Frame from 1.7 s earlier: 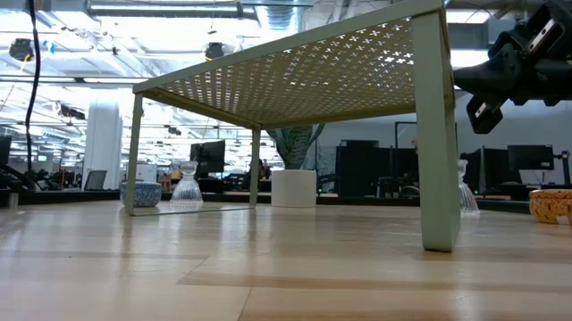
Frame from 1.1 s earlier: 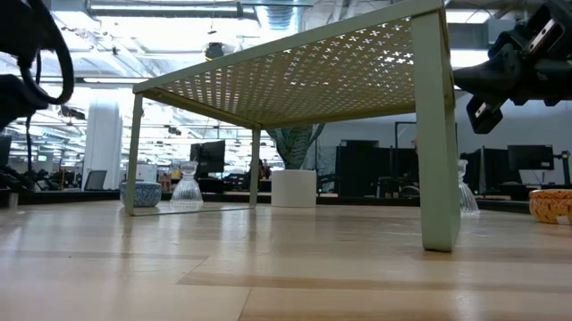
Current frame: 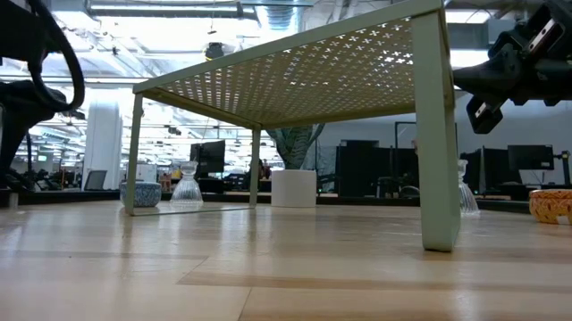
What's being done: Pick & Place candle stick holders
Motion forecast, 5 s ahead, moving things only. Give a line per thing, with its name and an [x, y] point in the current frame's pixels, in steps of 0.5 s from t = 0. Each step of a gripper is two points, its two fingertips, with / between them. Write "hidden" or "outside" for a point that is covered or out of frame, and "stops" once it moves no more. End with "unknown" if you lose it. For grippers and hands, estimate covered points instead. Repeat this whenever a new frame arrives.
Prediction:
shiny metal cup: hidden hidden hidden [5, 165] [6, 166] [0, 158] [0, 137] [4, 78] [43, 26] [118, 21] [185, 43]
left gripper: [2, 177]/[0, 177] [17, 178]/[0, 178] [32, 180]/[0, 180] [48, 182]/[0, 182] [43, 183]/[0, 183] [18, 179]/[0, 178] [6, 169]/[0, 165] [29, 114]/[0, 103] outside outside [206, 43]/[172, 43]

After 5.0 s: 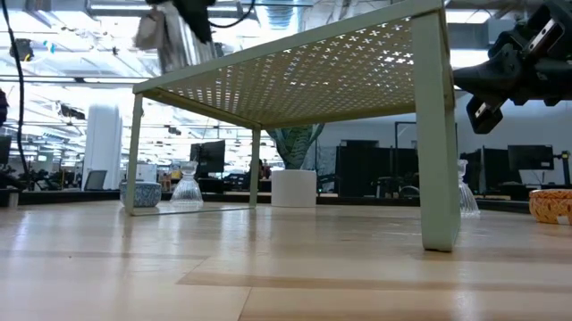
shiny metal cup: [185, 43] [206, 56] [209, 52] [210, 52] [215, 57] [218, 59] [219, 59] [220, 60] [221, 60] [225, 61] [232, 62]
left gripper: [206, 43]/[172, 43] [223, 64]/[191, 62] [232, 57]/[197, 58] [238, 55]/[199, 57] [245, 59]/[204, 60] [245, 55]/[205, 55] [211, 37]/[193, 35] [173, 21]/[168, 19] [172, 32]/[168, 30] [198, 48]/[193, 46] [203, 61]/[198, 59]

